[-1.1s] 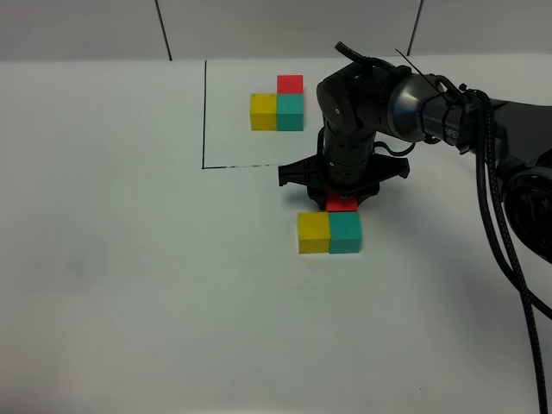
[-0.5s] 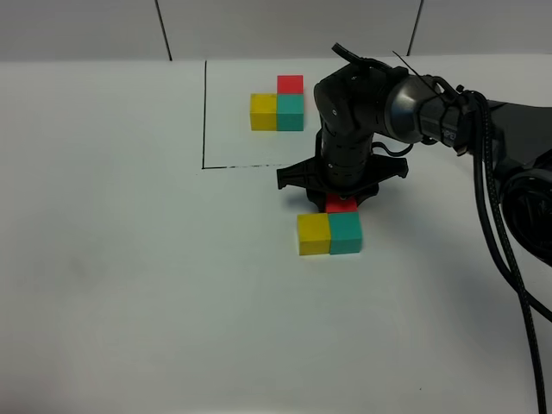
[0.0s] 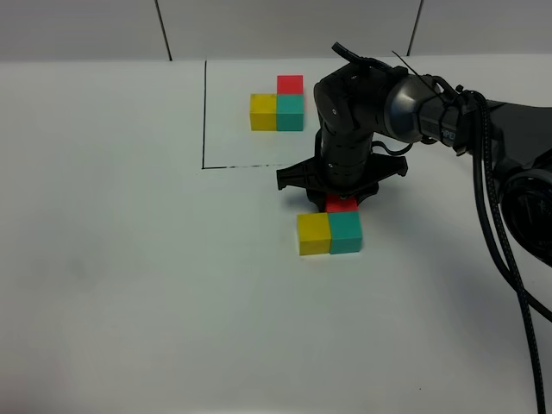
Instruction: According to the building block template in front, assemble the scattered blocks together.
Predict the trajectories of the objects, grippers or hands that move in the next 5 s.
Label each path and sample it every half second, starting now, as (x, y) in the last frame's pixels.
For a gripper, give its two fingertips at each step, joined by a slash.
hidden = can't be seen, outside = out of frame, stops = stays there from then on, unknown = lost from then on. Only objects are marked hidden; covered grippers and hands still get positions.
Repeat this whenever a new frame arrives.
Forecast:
black robot gripper: (322, 210)/(360, 203) (321, 209)/(360, 201) (315, 188)/(368, 178) (308, 167)/(375, 156) (379, 134)/(455, 127) (457, 159)/(497, 157) (513, 197)/(532, 201) (546, 251)/(550, 257) outside outside outside

